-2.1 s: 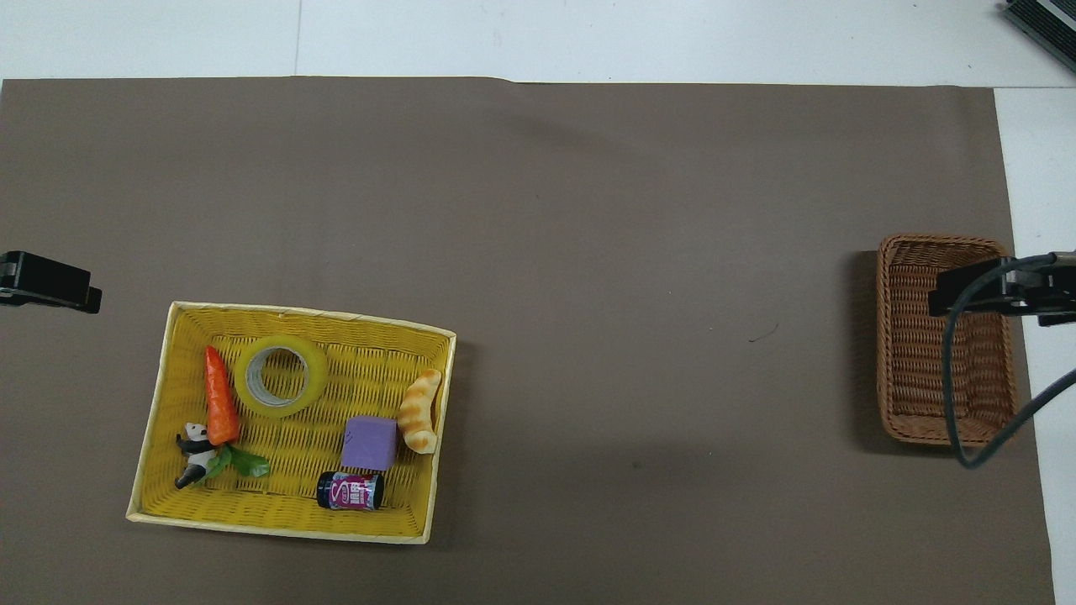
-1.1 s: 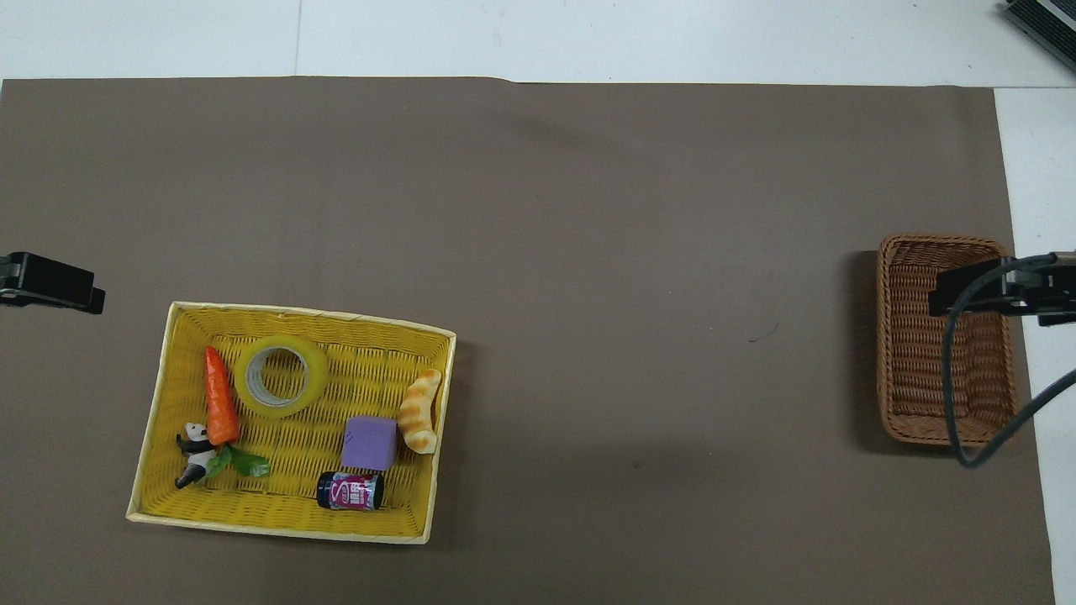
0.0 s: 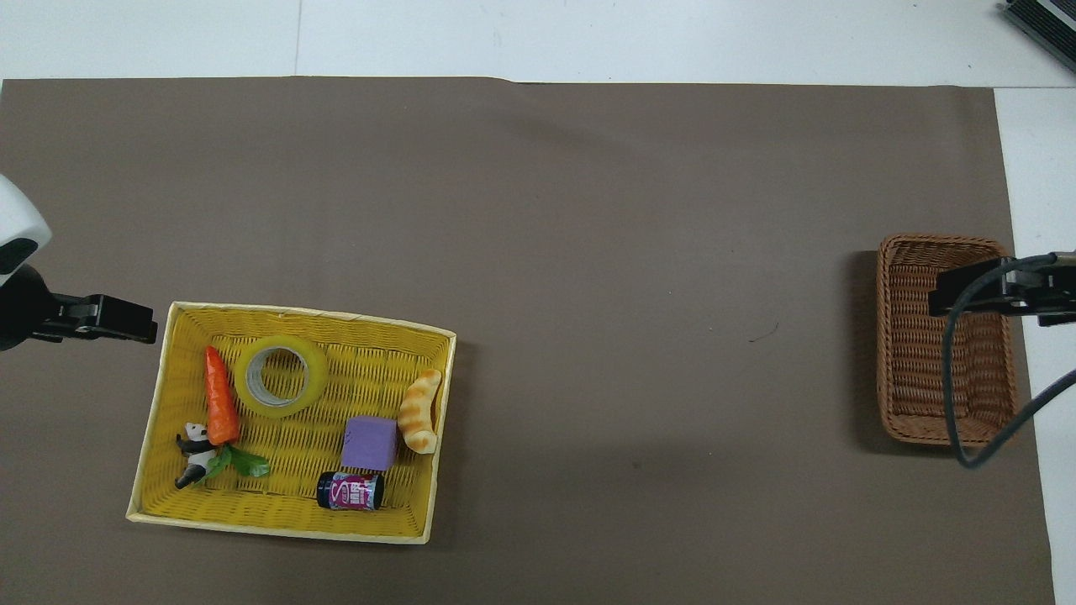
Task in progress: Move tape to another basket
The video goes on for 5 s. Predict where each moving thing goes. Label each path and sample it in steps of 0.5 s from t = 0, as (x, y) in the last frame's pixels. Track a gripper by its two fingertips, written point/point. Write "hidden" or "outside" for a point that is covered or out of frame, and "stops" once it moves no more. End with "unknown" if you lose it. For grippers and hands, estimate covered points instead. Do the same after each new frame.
yellow tape roll: (281, 375) (281, 375) (281, 375) (284, 375) (293, 376) (253, 355) (233, 336) (271, 321) (395, 313) (495, 319) (561, 330)
robot's left gripper: (146, 331)/(57, 331) (192, 345)/(113, 345) (253, 367)/(185, 364) (278, 376)/(250, 374) (258, 362)/(243, 361) (200, 340)/(182, 339) (201, 326)/(184, 325) (245, 323)/(228, 324) (371, 319)/(356, 321) (474, 329)/(459, 333) (536, 343)/(521, 350)
robot's right gripper: (1035, 313)/(930, 304) (1035, 313)/(930, 304) (1035, 313)/(930, 304) (1035, 313)/(930, 304) (1035, 313)/(930, 304) (1035, 313)/(930, 304) (1035, 313)/(930, 304) (1041, 313)/(937, 303) (852, 295)/(779, 272) (677, 286)/(629, 247) (636, 288)/(599, 249)

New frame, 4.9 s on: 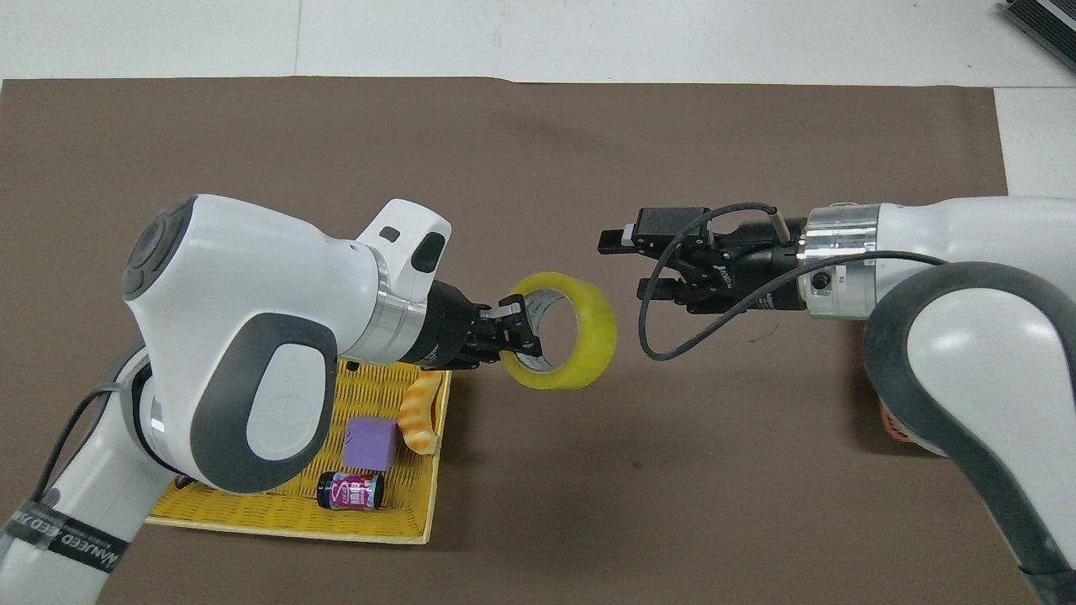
yellow tape roll: (558, 331) (579, 323) (601, 323) (650, 314) (739, 313) (900, 325) (983, 323) (998, 303) (976, 318) (967, 322) (949, 341)
robot's left gripper: (530, 343)/(515, 350) (559, 336)/(545, 344) (575, 332)/(560, 339) (581, 301)/(541, 326) (464, 250)/(408, 293) (314, 244)/(245, 268) (188, 297)/(99, 293) (149, 314)/(52, 305) (135, 312)/(37, 305) stops
robot's right gripper: (639, 286)/(603, 245) (628, 315)/(588, 288) (624, 314)/(592, 294) (613, 303)/(612, 302) (702, 295)/(702, 295) (869, 331)/(869, 331) (992, 323)/(992, 323) (997, 316)/(997, 316) (967, 330)/(967, 330) (969, 332)/(945, 347) (1001, 308)/(939, 342)

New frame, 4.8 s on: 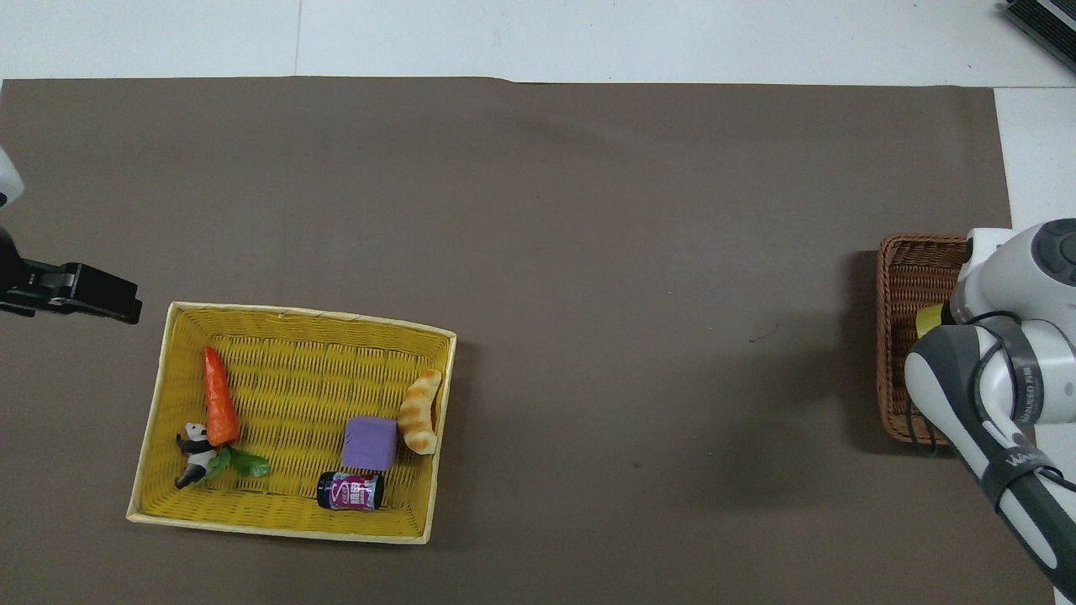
yellow tape roll: (955, 339) (941, 344) stops
robot's right gripper: (975, 321)/(928, 350) (1026, 290)/(953, 317) (1036, 263)/(946, 272) (1006, 268)/(910, 247) (1031, 306)/(926, 280) (1057, 334)/(946, 317) (1051, 328)/(943, 309) (1048, 328)/(940, 309) (1047, 327)/(939, 308) (1041, 328)/(933, 310) (1043, 337)/(934, 320)

